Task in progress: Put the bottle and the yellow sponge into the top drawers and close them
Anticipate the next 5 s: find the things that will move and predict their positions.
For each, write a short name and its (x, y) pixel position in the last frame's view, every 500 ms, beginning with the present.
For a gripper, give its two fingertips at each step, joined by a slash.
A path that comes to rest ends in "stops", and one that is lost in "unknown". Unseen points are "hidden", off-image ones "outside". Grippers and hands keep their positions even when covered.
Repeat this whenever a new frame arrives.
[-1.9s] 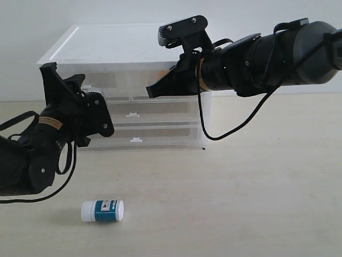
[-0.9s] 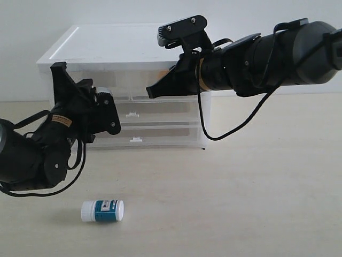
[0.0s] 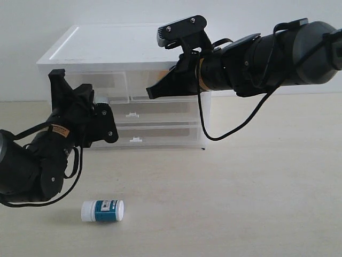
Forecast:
small clear plastic drawer: (91, 85) (87, 91) (84, 96) (82, 99) (80, 102) stops
robot's left gripper: (89, 88)/(89, 90) (84, 95)/(85, 97) (80, 105)/(81, 107) (81, 113)/(81, 115) (80, 113)/(81, 116) (82, 111)/(85, 119) (65, 102)/(91, 132) (38, 109)/(80, 122) outside/(42, 112) outside/(23, 131) outside/(23, 134)
robot's right gripper: (171, 79)/(171, 79) (171, 79)/(171, 79) (171, 79)/(171, 79) (171, 79)/(171, 79) (171, 79)/(171, 79) (171, 79)/(171, 79) (171, 79)/(171, 79) (161, 83)/(172, 79) (161, 101)/(172, 97) (138, 157)/(156, 145) (102, 206)/(116, 183)

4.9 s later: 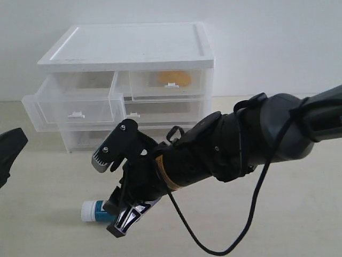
white bottle with teal label: (103, 211) (103, 211) (104, 208) (105, 205) (98, 182) (71, 102) (59, 39) (78, 64) (81, 89) (83, 104) (83, 104)
robot's left gripper: outside/(23, 134) outside/(21, 132) outside/(7, 132) outside/(5, 131) outside outside stops
robot's right gripper: (107, 211)/(121, 188) (87, 218)/(101, 194) (93, 231)/(105, 207) (98, 223)/(107, 206) (83, 194)/(94, 177) (44, 101)/(61, 85) (47, 48)/(65, 37) (63, 73)/(80, 64) (67, 85)/(83, 76) (65, 82)/(84, 72) (73, 31)/(77, 30)

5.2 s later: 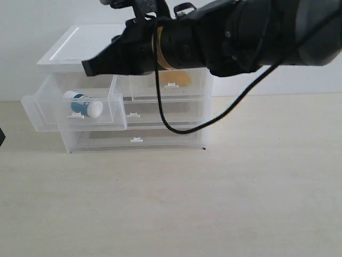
white bottle with teal label: (83, 104) (83, 104) (83, 104) (83, 103) (89, 94) (94, 85) (94, 84) stops
small clear plastic drawer: (80, 102) (80, 102) (80, 102) (80, 101) (88, 94) (91, 87) (91, 86) stops
robot's left gripper: outside (17, 116)/(39, 115) (42, 119)/(66, 115) (66, 115)/(88, 113) (75, 100)/(97, 99) (74, 86)/(95, 85) (81, 80)/(100, 80) (79, 65)/(88, 65) (48, 80)/(51, 80) (19, 64)/(22, 64) outside
robot's right gripper: (109, 57)/(109, 57) (138, 64)/(138, 63) (154, 69)/(154, 69) (154, 70)/(154, 70) (157, 86)/(157, 86) (157, 87)/(158, 87) (159, 86)/(159, 86) (162, 87)/(162, 87) (183, 109)/(183, 109) (244, 75)/(244, 75) (323, 98)/(323, 98)

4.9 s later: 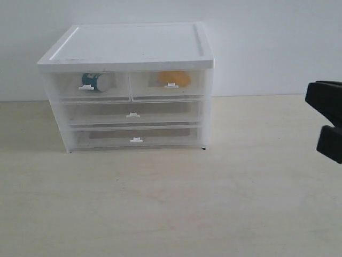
robot's right gripper: (307, 90)/(308, 90) (327, 127)/(327, 127) (327, 127)/(327, 127) (328, 126)/(328, 126) stops

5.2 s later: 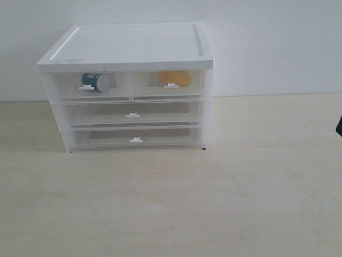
robot's right gripper: (339, 121)/(340, 121) outside outside outside outside outside outside outside outside outside outside

